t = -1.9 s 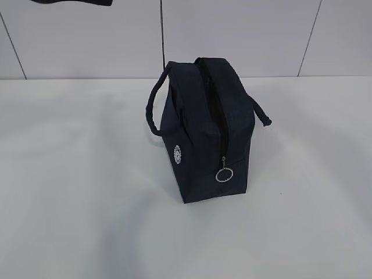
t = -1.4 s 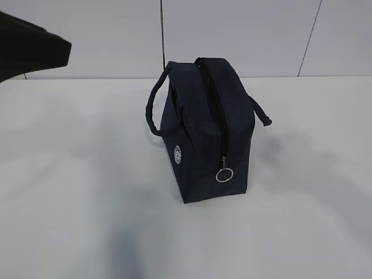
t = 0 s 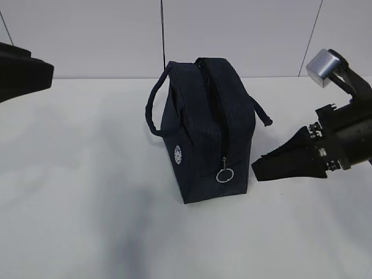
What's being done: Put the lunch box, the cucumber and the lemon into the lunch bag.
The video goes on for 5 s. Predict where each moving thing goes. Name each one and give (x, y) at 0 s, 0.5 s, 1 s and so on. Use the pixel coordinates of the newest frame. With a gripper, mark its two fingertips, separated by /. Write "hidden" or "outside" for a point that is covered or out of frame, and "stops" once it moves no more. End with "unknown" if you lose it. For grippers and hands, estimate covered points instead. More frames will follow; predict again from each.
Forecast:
robot's left gripper: (30, 63)/(48, 76) (38, 70)/(56, 83) (66, 90)/(83, 103) (66, 74)/(84, 87) (65, 74)/(83, 87) (65, 74)/(81, 87) (65, 73)/(81, 85) stops
robot's right gripper: (254, 178)/(259, 172) (251, 185)/(255, 179) (252, 178)/(258, 157) (239, 190)/(241, 170) (224, 196)/(226, 174) (223, 194)/(224, 172) (222, 199)/(223, 179) (207, 207)/(208, 188) (198, 191)/(202, 177) (200, 183)/(201, 179) (203, 184)/(203, 184)

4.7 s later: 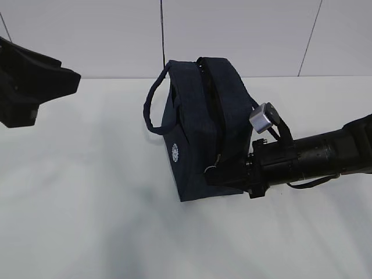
robot's left gripper: (65, 72)/(80, 84) (65, 72)/(80, 84) (65, 73)/(80, 84) (65, 79)/(79, 90) (66, 93)/(80, 103) (93, 120)/(108, 128) (186, 134)/(206, 149) (196, 135)/(215, 149) (179, 137)/(198, 147) (182, 135)/(195, 142) (189, 149)/(189, 150)
robot's right gripper: (201, 181)/(202, 181) (202, 190)/(202, 190) (205, 186)/(205, 185) (206, 159)/(206, 159) (200, 113)/(200, 113) (200, 109)/(200, 109) (201, 113)/(201, 113) (201, 113)/(201, 113) (201, 113)/(201, 113) (202, 115)/(202, 115) (201, 108)/(201, 108)

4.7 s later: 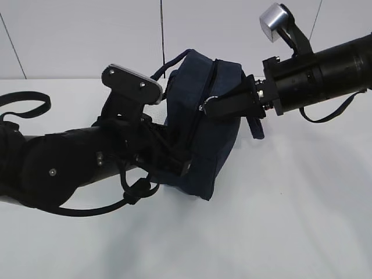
navy zippered lunch bag: (198, 124) (198, 129) (198, 133) (198, 139) (198, 146) (196, 148) (192, 150) (188, 152) (185, 153) stops
robot's left gripper: (187, 139)/(190, 140) (189, 153)/(189, 154) (189, 164)/(189, 164) (188, 169)/(188, 169) (185, 182)/(185, 182) (184, 185)/(185, 185) (179, 181)/(191, 190) (145, 161)/(163, 170) (128, 73)/(146, 76) (147, 91)/(164, 94) (154, 99)/(172, 102)
robot's right gripper: (202, 115)/(202, 115) (199, 93)/(199, 93) (205, 75)/(205, 75) (214, 63)/(214, 63) (215, 66)/(215, 66) (203, 61)/(203, 61) (196, 63)/(196, 63) (193, 64)/(193, 64) (192, 65)/(192, 65) stops

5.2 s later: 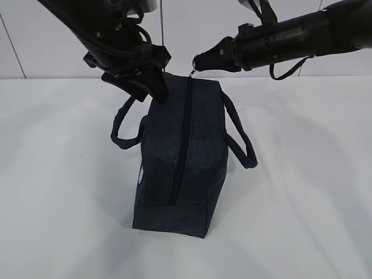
navy zippered lunch bag: (183, 153) (174, 154) (164, 148) (160, 131) (164, 125) (163, 113) (160, 110) (163, 122) (179, 131) (216, 132) (208, 133)
robot's left gripper: (157, 101)/(174, 103) (165, 109)/(170, 110) (159, 100)/(159, 100) (161, 79)/(161, 79) (181, 74)/(181, 74) (181, 48)/(181, 48) (179, 42)/(179, 42) (178, 62)/(178, 62) (191, 77)/(191, 77) (216, 77)/(216, 77) (189, 87)/(200, 85)
robot's right gripper: (190, 66)/(190, 66) (190, 66)/(190, 66) (190, 56)/(190, 56) (198, 52)/(198, 52) (200, 50)/(201, 50) (202, 53)/(202, 53) (200, 48)/(200, 48) outside outside stops

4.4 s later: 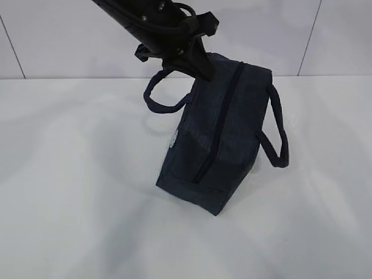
navy zippered lunch bag: (217, 131) (209, 133) (201, 135) (196, 135) stops
robot's left gripper: (220, 77)/(220, 77) (191, 87)/(198, 85) (159, 36)/(177, 33) outside outside stops

